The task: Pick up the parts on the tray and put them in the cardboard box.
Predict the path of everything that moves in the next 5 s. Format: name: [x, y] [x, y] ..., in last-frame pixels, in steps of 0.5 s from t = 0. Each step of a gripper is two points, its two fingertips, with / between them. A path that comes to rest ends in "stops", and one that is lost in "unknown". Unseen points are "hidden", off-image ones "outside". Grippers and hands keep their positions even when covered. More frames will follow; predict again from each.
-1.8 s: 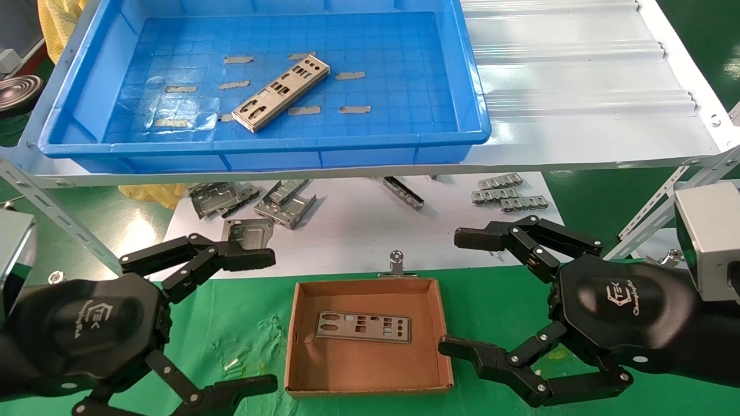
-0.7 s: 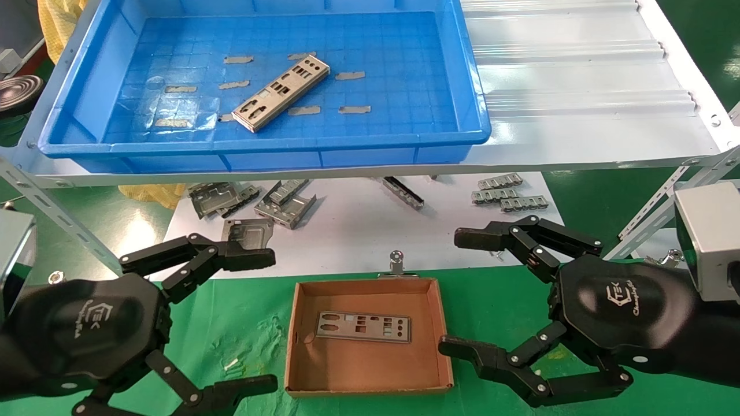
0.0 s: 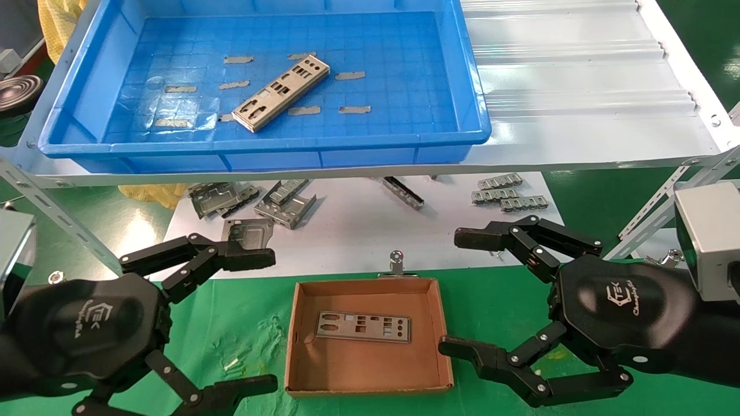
robot's left gripper: [267, 371]/[267, 271] [267, 371]/[267, 271] [267, 371]/[267, 271] [273, 334]/[268, 242] [296, 163]/[275, 107] [309, 103]/[282, 62] [311, 95]/[281, 61] [318, 93]/[287, 60] [319, 85]/[291, 57] [318, 80]/[301, 63] [305, 56]/[293, 45]
robot's right gripper: [446, 345]/[454, 236] [443, 339]/[451, 239] [434, 320]/[441, 250] [428, 294]/[431, 270] [428, 285]/[429, 279] [428, 284]/[429, 279] [428, 284]/[429, 279] [428, 288]/[429, 276] [430, 306]/[435, 260] [440, 333]/[447, 242] [446, 344]/[454, 236]

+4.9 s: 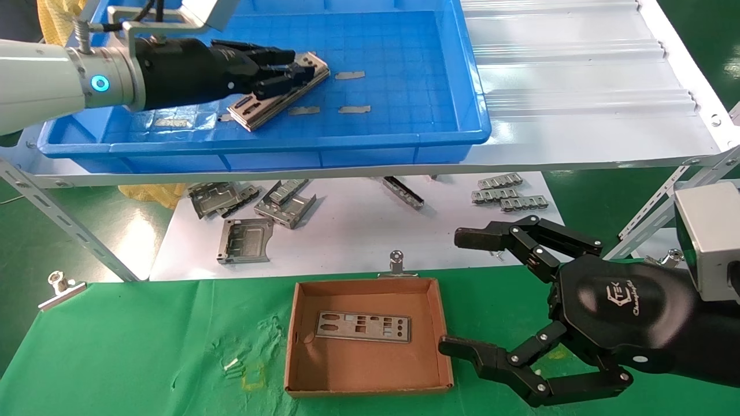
silver metal I/O shield plate: [276, 89] [258, 50] [303, 115] [334, 177] [346, 237] [358, 296] [365, 332] stops
robot's left gripper: [309, 64]/[297, 53] [293, 26]/[281, 15] [329, 52]/[320, 34] [354, 227]/[354, 204] [375, 322]/[374, 303] [390, 337]/[390, 318] [392, 340]/[390, 310] [390, 357]/[385, 306] [378, 342]/[370, 284] [351, 320]/[341, 260] [316, 317]/[306, 247]

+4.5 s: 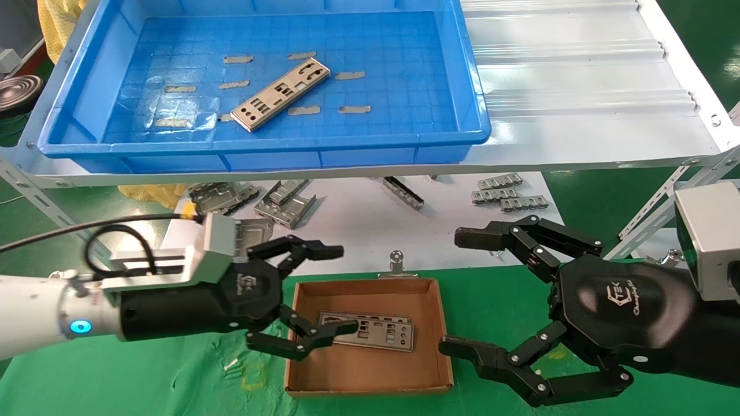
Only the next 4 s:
robot's left gripper: [351, 320]/[341, 260] [316, 317]/[306, 247] [279, 348]/[275, 259] [264, 380]/[265, 275] [267, 373]/[266, 271] stops

